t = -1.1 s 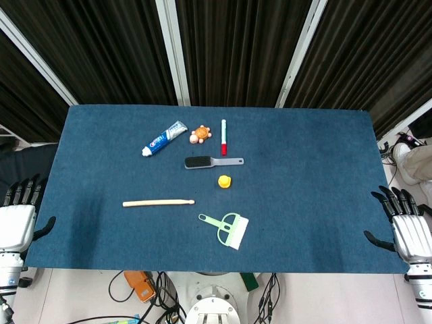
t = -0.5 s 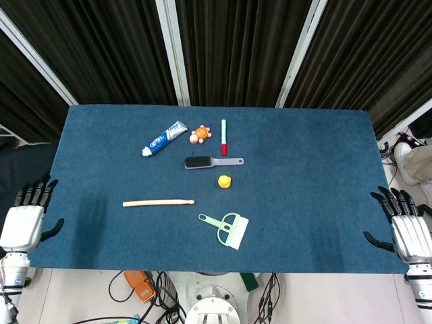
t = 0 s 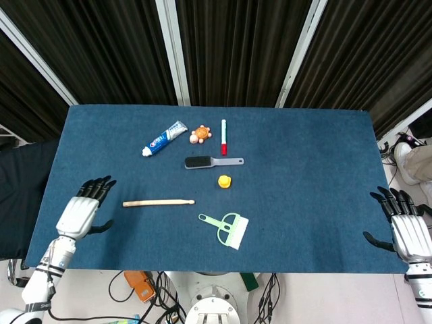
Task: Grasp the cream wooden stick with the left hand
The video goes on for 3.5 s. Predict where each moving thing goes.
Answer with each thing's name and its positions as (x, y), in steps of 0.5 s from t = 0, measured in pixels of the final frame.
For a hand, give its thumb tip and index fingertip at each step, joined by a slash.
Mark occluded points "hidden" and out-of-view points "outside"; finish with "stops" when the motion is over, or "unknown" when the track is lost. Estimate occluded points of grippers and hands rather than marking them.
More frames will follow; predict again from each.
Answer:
left hand: (111, 221)/(115, 181) (138, 211)/(145, 176) (149, 210)/(155, 184) (153, 210)/(157, 191) (158, 209)/(161, 195) (161, 208)/(163, 197) stops

